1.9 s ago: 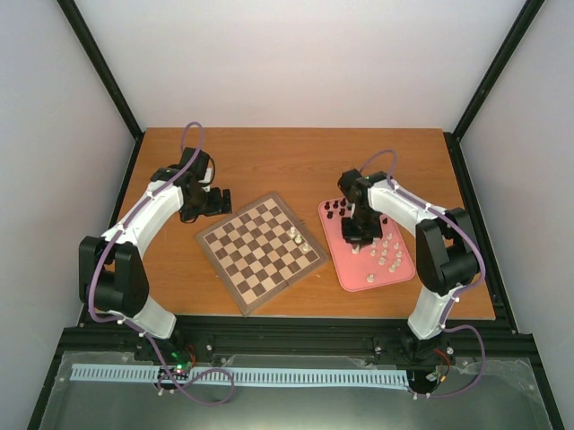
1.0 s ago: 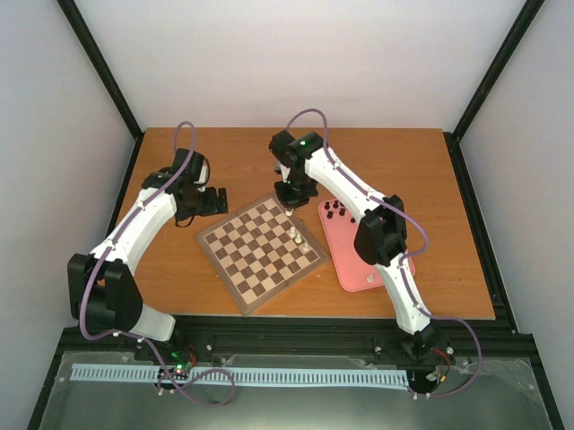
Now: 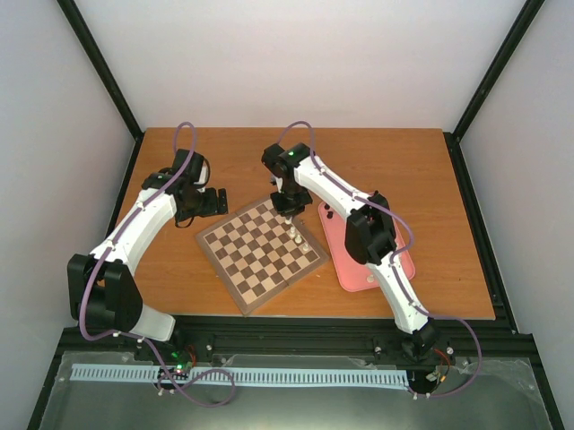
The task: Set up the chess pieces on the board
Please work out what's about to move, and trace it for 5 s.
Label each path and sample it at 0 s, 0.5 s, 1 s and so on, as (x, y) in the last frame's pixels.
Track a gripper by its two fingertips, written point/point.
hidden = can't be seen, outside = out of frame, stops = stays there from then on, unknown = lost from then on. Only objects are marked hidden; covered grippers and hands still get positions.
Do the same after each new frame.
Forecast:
robot's right gripper: (287, 219)/(290, 218) (286, 221)/(288, 220) (287, 222)/(292, 221) (284, 224)/(289, 222) (283, 224)/(289, 222) (281, 224)/(291, 220) (285, 232)/(297, 227) (282, 230)/(293, 226) (279, 230)/(290, 225) (278, 229)/(289, 225) (277, 223)/(294, 217)

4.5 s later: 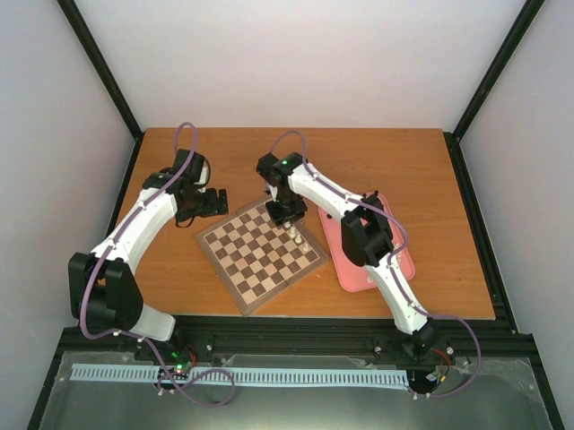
white chess piece: (370, 278) (370, 278) (370, 278) (370, 278) (370, 278) (370, 278) (370, 278) (370, 275) (359, 254) (302, 207) (278, 208)
robot's right gripper: (278, 229)/(290, 224) (277, 223)/(294, 216) (316, 180)/(336, 178) (362, 236)/(378, 236) (364, 267)/(379, 269) (362, 273)/(376, 276) (365, 277)/(377, 279) (370, 278)/(374, 278) (361, 247)/(363, 247) (303, 196)/(305, 196) (275, 209)/(277, 208)

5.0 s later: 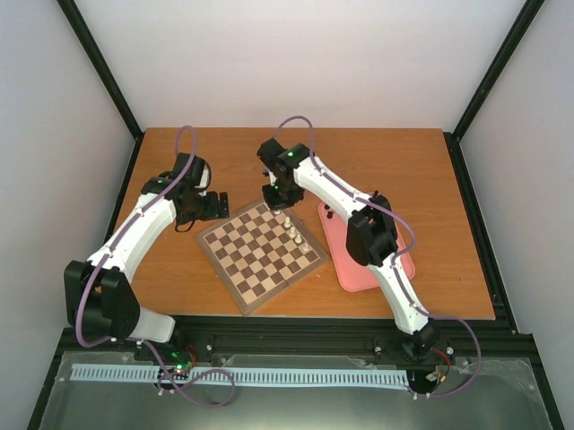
robot's right gripper: (275, 210)/(277, 210) (280, 215)/(281, 214) (280, 218)/(281, 217) (279, 217)/(281, 217) (278, 217)/(283, 215) (274, 217)/(284, 213) (274, 190)/(292, 185) (377, 227)/(399, 230) (376, 267)/(395, 273) (374, 257)/(390, 262) (373, 254)/(386, 258)

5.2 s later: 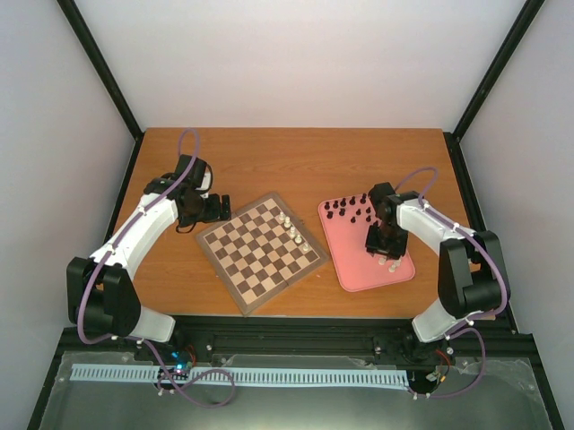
white chess piece: (382, 261) (382, 261) (381, 260) (380, 260) (372, 238) (332, 207) (285, 192) (274, 207) stops
robot's right gripper: (374, 255)/(388, 258) (376, 256)/(388, 259) (377, 257)/(386, 259) (379, 258)/(384, 260) (379, 256)/(384, 257) (331, 195)/(336, 195) (282, 192)/(287, 191) (273, 208)/(277, 207) stops

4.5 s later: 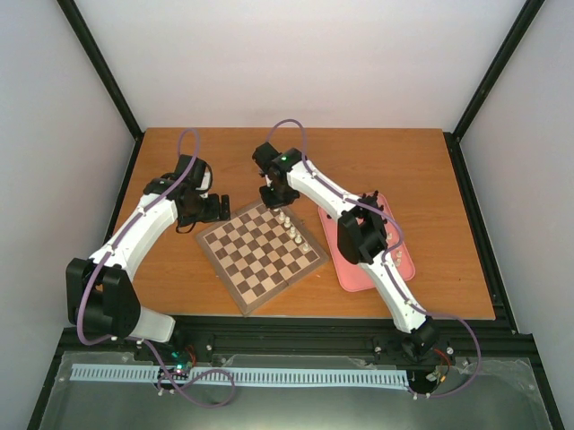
robot's right gripper: (273, 208)/(277, 206) (273, 208)/(277, 206) (271, 212)/(277, 209) (270, 213)/(278, 209) (264, 204)/(279, 197) (303, 179)/(322, 175) (376, 236)/(396, 240) (382, 252)/(399, 258) (390, 257)/(402, 263) (388, 263)/(399, 269) (389, 265)/(397, 269)

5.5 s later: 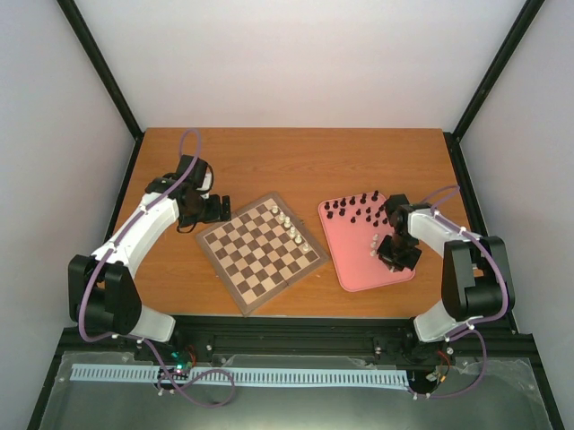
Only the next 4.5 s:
white chess piece: (392, 268) (359, 246) (331, 237) (315, 247) (312, 253) stops
robot's right gripper: (392, 268)/(395, 270) (383, 253)/(385, 254) (323, 239)/(325, 239) (314, 250)/(316, 250) (312, 255)/(314, 255) (310, 256)/(315, 255) (305, 256)/(320, 253) (346, 241)/(367, 242) (380, 261)/(401, 266) (387, 263)/(406, 269)

